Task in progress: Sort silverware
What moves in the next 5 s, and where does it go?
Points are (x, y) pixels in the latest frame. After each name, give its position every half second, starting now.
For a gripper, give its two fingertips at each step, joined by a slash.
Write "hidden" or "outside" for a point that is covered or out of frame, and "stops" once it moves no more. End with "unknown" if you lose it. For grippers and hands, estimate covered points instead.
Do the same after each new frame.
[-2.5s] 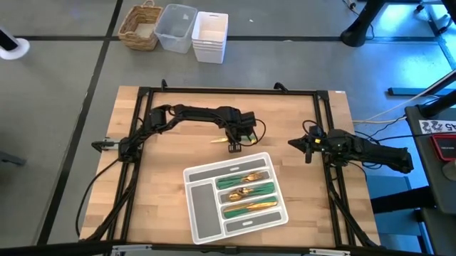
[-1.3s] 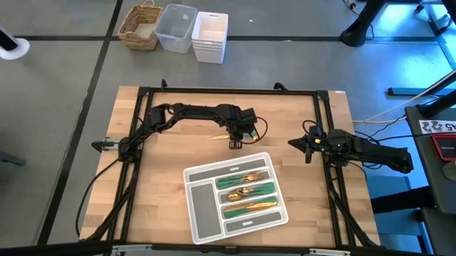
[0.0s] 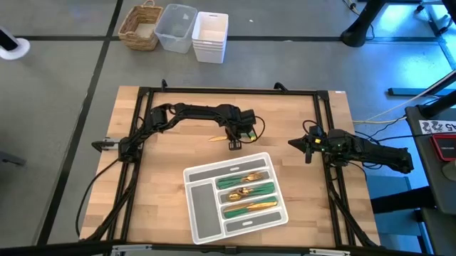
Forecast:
robot's left gripper: (234, 137)/(234, 137) (234, 135)/(234, 136) (234, 135)/(234, 135) (235, 135)/(235, 136) (234, 133)/(234, 136) (233, 136)/(233, 137) (235, 142)/(235, 142) (235, 137)/(235, 137) (235, 137)/(235, 137) (237, 133)/(237, 133) (223, 132)/(223, 132)
robot's right gripper: (289, 142)/(289, 142) (289, 142)/(289, 142) (289, 142)/(289, 142) (289, 142)/(289, 142) (289, 142)/(289, 142) (289, 142)/(289, 142) (296, 119)/(296, 119) (288, 130)/(288, 130) (273, 134)/(273, 134) (256, 134)/(257, 130) (256, 138)/(256, 133)

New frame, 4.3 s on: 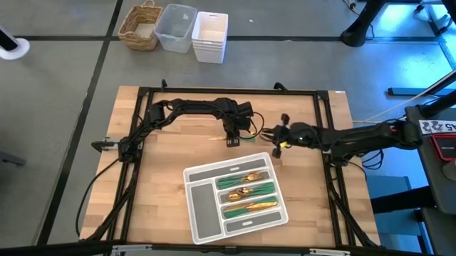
robot's left gripper: (236, 136)/(236, 136) (229, 131)/(229, 131) (217, 134)/(217, 134) (225, 134)/(225, 135) stops
robot's right gripper: (263, 133)/(263, 132) (253, 136)/(254, 131) (254, 140)/(255, 135) (252, 141)/(252, 136) (249, 142)/(249, 137) (249, 137)/(249, 132) (251, 137)/(251, 132) (252, 134)/(252, 129) (252, 132)/(252, 127) (250, 137)/(250, 131) (250, 135)/(250, 135)

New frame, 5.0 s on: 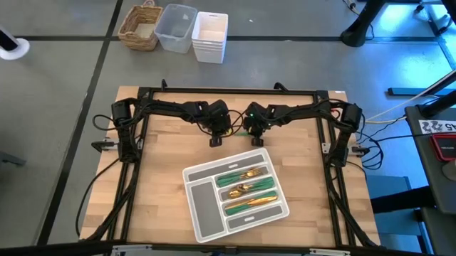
robot's left gripper: (226, 134)/(226, 134) (230, 133)/(230, 134) (234, 133)/(233, 138) (231, 139)/(231, 139) (234, 137)/(234, 138) stops

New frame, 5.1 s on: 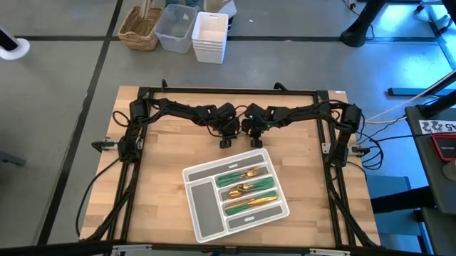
gold knife with green handle: (232, 134) (232, 134) (232, 134) (231, 139) (238, 168) (246, 204) stops
robot's left gripper: (237, 135)/(236, 139) (236, 136)/(236, 136) (236, 136)/(236, 137) (236, 137)/(236, 137) (249, 169)/(249, 169) (260, 198)/(260, 199) (259, 195)/(260, 196) (259, 191)/(259, 196) (212, 145)/(213, 152) (174, 126)/(175, 132) (177, 130)/(179, 135)
robot's right gripper: (247, 137)/(247, 136) (247, 137)/(247, 135) (250, 134)/(250, 129) (265, 123)/(265, 118) (278, 115)/(280, 110) (285, 120)/(288, 115) (282, 133)/(284, 127) (284, 133)/(286, 127) (294, 130)/(296, 125) (283, 144)/(284, 139) (281, 147)/(282, 142)

